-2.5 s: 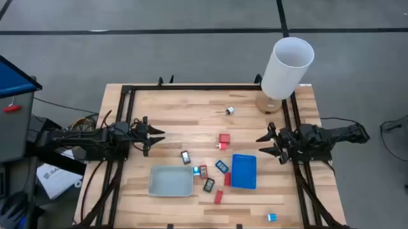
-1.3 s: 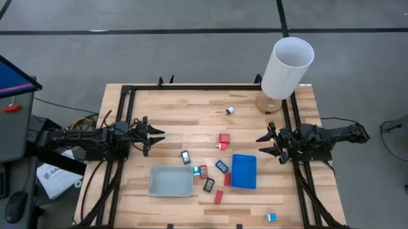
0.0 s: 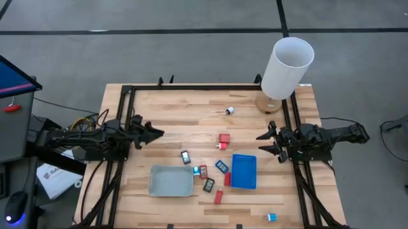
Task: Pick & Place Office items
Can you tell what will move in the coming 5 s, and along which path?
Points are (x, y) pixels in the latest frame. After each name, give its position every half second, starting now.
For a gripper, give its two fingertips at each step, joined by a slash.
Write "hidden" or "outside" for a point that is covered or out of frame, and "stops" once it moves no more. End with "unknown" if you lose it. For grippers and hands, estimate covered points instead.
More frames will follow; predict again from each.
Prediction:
small red and white plug: (222, 146) (222, 146) (222, 146) (222, 146) (222, 146) (222, 146) (222, 146) (222, 146) (219, 147) (215, 148) (213, 148)
robot's left gripper: (165, 132)/(163, 134) (163, 122)/(162, 123) (162, 120)/(161, 121) (157, 114)/(155, 116) (154, 114)/(152, 117) (151, 117)/(146, 122) (151, 118)/(145, 124) (154, 120)/(149, 125) stops
robot's right gripper: (258, 146)/(256, 138) (283, 122)/(277, 117) (300, 104)/(292, 102) (254, 113)/(255, 107) (230, 139)/(232, 127) (227, 140)/(229, 129) (232, 139)/(231, 129) (229, 144)/(228, 134) (225, 144)/(225, 135) (221, 144)/(223, 135) (225, 144)/(228, 138)

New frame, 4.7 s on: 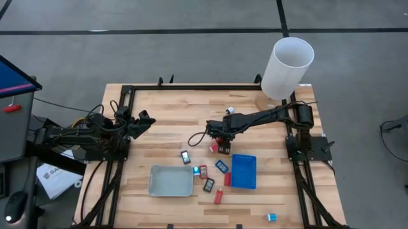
red rectangular stamp: (221, 139) (219, 143) (213, 149) (205, 145) (201, 140) (200, 139) (200, 139) (200, 139) (193, 139) (182, 141) (166, 162)
robot's left gripper: (156, 121)/(151, 126) (156, 121)/(151, 126) (159, 127)/(154, 131) (166, 142)/(162, 144) (178, 145)/(175, 146) (194, 139)/(193, 140) (200, 139)/(200, 140) (199, 140)/(200, 140) (198, 135)/(199, 135) (185, 134)/(186, 136) (164, 163)/(162, 166)
robot's right gripper: (223, 143)/(225, 136) (224, 148)/(226, 141) (220, 158)/(221, 149) (206, 146)/(208, 137) (200, 143)/(203, 134) (202, 142)/(205, 133) (201, 143)/(204, 134) (200, 142)/(202, 133) (198, 141)/(201, 131) (203, 142)/(207, 131) (207, 144)/(211, 134)

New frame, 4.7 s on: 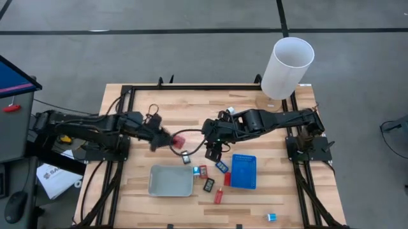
red rectangular stamp: (178, 141) (157, 176) (158, 186) (168, 177) hidden hidden hidden hidden hidden hidden hidden
robot's left gripper: (176, 141)/(176, 144) (155, 179)/(152, 183) (160, 188)/(157, 193) (171, 172)/(170, 177) (173, 169)/(173, 175) (176, 172)/(175, 178) (176, 173)/(176, 178) (174, 173)/(174, 179) (174, 174)/(174, 179) (175, 174)/(174, 180) (178, 173)/(177, 180)
robot's right gripper: (205, 142)/(209, 132) (211, 148)/(215, 138) (222, 160)/(227, 151) (231, 162)/(236, 152) (239, 155)/(244, 145) stops

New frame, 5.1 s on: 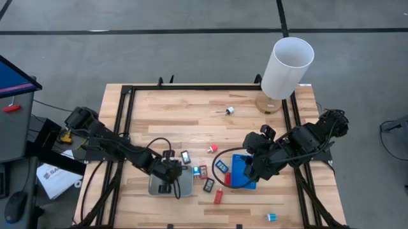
robot's left gripper: (178, 172)/(177, 179) (180, 166)/(180, 173) (179, 150)/(179, 157) (174, 157)/(173, 166) (164, 163)/(162, 176) (164, 151)/(165, 163) (168, 150)/(169, 162) (171, 151)/(172, 163) stops
robot's right gripper: (241, 156)/(245, 147) (240, 156)/(244, 147) (231, 182)/(230, 170) (239, 191)/(232, 182) (228, 193)/(221, 186) (226, 196)/(221, 189) (218, 198)/(214, 192) (224, 202)/(219, 196) (222, 203)/(217, 198) (220, 200)/(215, 195) (222, 198)/(216, 193)

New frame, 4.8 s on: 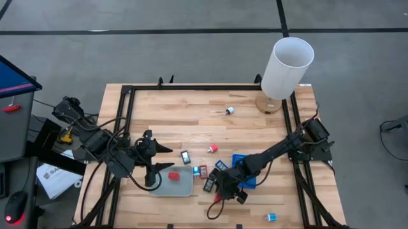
red rectangular stamp: (219, 196) (217, 195) (217, 196) (216, 199) (211, 190) (210, 166) (209, 147) stops
robot's left gripper: (173, 151)/(175, 163) (173, 152)/(175, 163) (173, 151)/(175, 163) (173, 152)/(175, 164) (173, 152)/(174, 164) (176, 155)/(177, 168) (204, 135)/(207, 150) (207, 137)/(208, 152) (208, 141)/(208, 154) (209, 144)/(210, 154) (209, 146)/(209, 156)
robot's right gripper: (222, 198)/(217, 193) (221, 198)/(216, 193) (222, 201)/(218, 195) (218, 203)/(215, 199) (215, 196)/(213, 192) (211, 153)/(210, 147) (209, 153)/(208, 148) (209, 150)/(209, 145) stops

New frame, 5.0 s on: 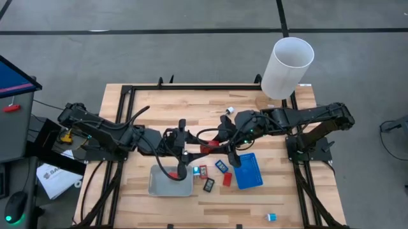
robot's left gripper: (209, 146)/(209, 156) (208, 151)/(208, 160) (206, 155)/(206, 164) (204, 156)/(204, 166) (205, 157)/(205, 167) (192, 145)/(193, 159) (197, 151)/(197, 166) (198, 146)/(199, 161) (201, 143)/(202, 157) stops
robot's right gripper: (208, 150)/(208, 145) (208, 151)/(207, 145) (207, 151)/(206, 146) (207, 150)/(206, 144) (206, 146)/(205, 140) (210, 158)/(209, 152) (207, 157)/(206, 151) (202, 156)/(201, 150) stops

